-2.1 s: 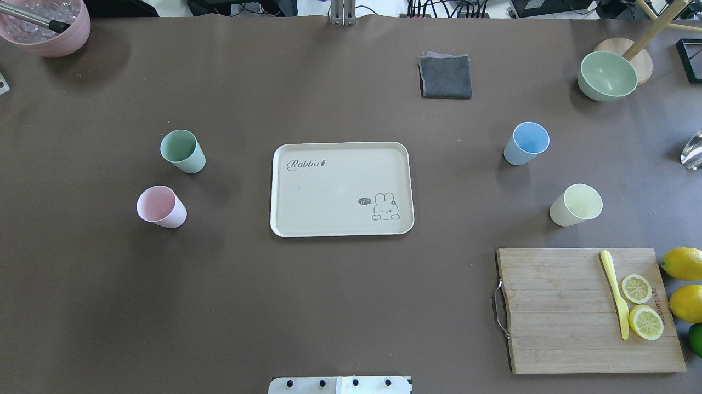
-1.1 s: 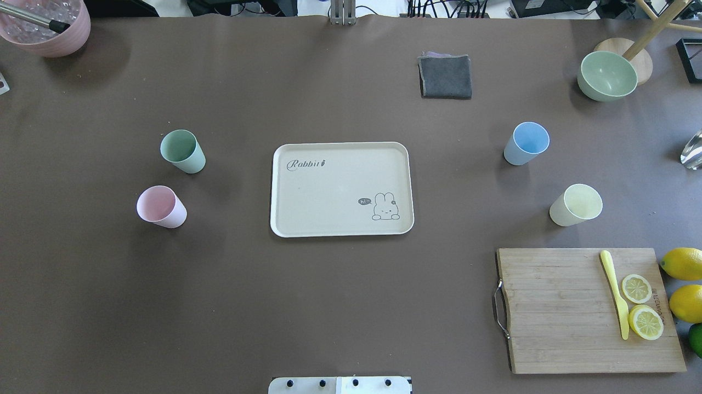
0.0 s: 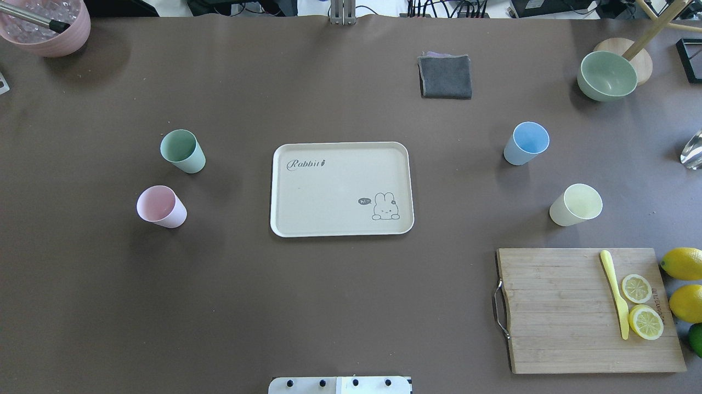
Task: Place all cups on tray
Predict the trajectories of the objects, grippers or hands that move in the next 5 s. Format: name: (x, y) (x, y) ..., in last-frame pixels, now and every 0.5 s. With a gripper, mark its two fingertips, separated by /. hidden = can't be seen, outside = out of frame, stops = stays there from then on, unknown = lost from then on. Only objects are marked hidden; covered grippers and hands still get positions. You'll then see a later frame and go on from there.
green cup: (182, 151) (182, 151) (182, 151) (182, 151) (183, 151) (193, 146) (215, 141) (246, 146) (277, 152) (290, 153) (290, 153)
robot's left gripper: outside outside/(12, 100) (80, 108)/(118, 114) (138, 124)/(173, 130) (159, 139)/(178, 142) (179, 137)/(180, 138) (228, 132)/(229, 132) (268, 144)/(269, 144) (275, 147)/(276, 147) (260, 129)/(285, 130) (230, 102)/(271, 102)
robot's right gripper: outside (636, 105)/(679, 105) (577, 118)/(620, 118) (561, 126)/(604, 125) (559, 129)/(601, 128) (558, 129)/(600, 128) (548, 122)/(589, 121) (542, 123)/(582, 122) (538, 127)/(577, 126) (536, 134)/(572, 132) (545, 137)/(551, 137)

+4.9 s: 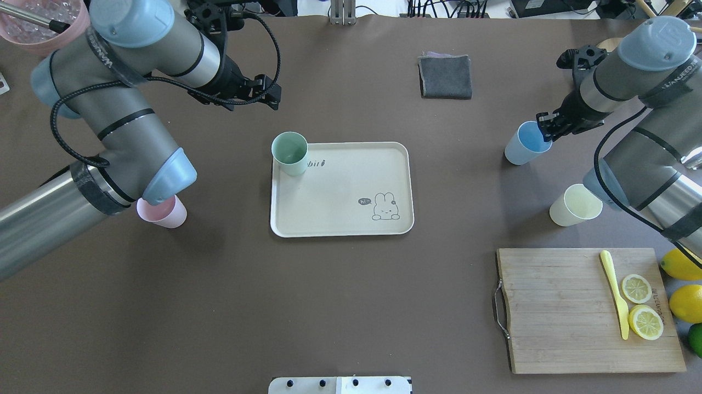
blue cup: (528, 142) (511, 129) (471, 116) (427, 131) (386, 155) stops
pink cup: (161, 207) (161, 207) (161, 207) (161, 207) (161, 207) (161, 207) (162, 207) (165, 207) (181, 200) (229, 185) (269, 194)
robot's left gripper: (234, 105)/(274, 106) (177, 88)/(220, 92) (126, 112)/(167, 123) (102, 127)/(142, 139) (98, 131)/(138, 142) (103, 151)/(143, 160) (122, 184)/(159, 192) (143, 201)/(150, 203) (163, 195)/(164, 195) (212, 178)/(214, 178) (255, 191)/(256, 191)
robot's right gripper: (545, 137)/(553, 137) (531, 125)/(533, 125) (495, 109)/(497, 109) (435, 131)/(436, 131) (405, 152)/(406, 152) (390, 140)/(413, 146) (415, 108)/(458, 117) (472, 96)/(517, 102) (533, 112)/(577, 113) (606, 141)/(651, 137) (639, 159)/(684, 155)

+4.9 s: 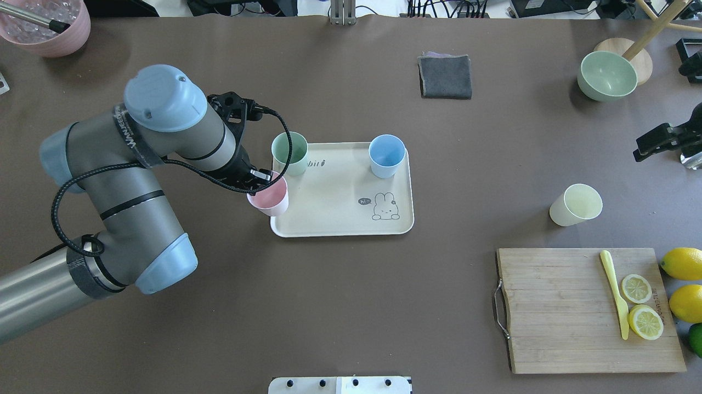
pink cup: (268, 194) (278, 196) (288, 199) stops
pale yellow cup: (576, 205) (576, 205) (576, 205) (576, 205) (577, 205) (540, 185) (486, 182) (429, 193) (391, 204) (396, 205) (398, 206)
robot's left gripper: (251, 190)/(252, 190) (274, 193)/(275, 193) (263, 175)/(293, 180) (235, 141)/(278, 146) (230, 135)/(272, 140) (203, 119)/(245, 127) (139, 96)/(179, 108) (128, 93)/(167, 105) (126, 91)/(165, 104) (78, 85)/(117, 99) outside
robot's right gripper: (637, 157)/(683, 154) (638, 164)/(684, 162) (611, 173)/(656, 174) (589, 190)/(631, 190) (591, 205)/(607, 204) (569, 188)/(571, 188) (488, 170)/(490, 171) (422, 193)/(424, 194) (407, 199)/(413, 200) (419, 157)/(453, 165) (512, 113)/(556, 116)

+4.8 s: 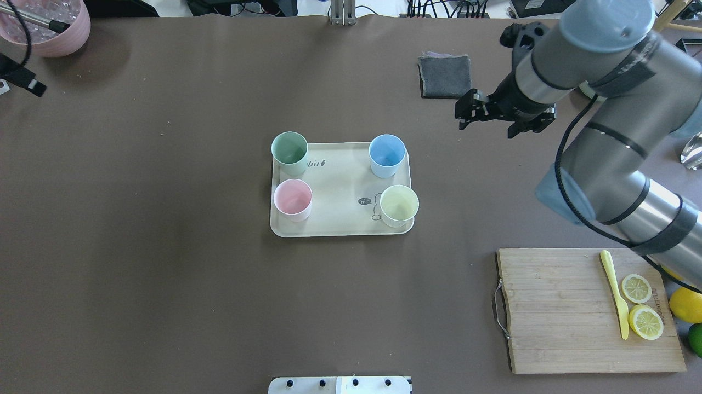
robot's left gripper: outside/(36, 90) outside outside outside outside outside outside outside outside outside outside
robot's right gripper: (464, 125)/(508, 133) (591, 101)/(636, 97) outside outside outside outside outside outside stops

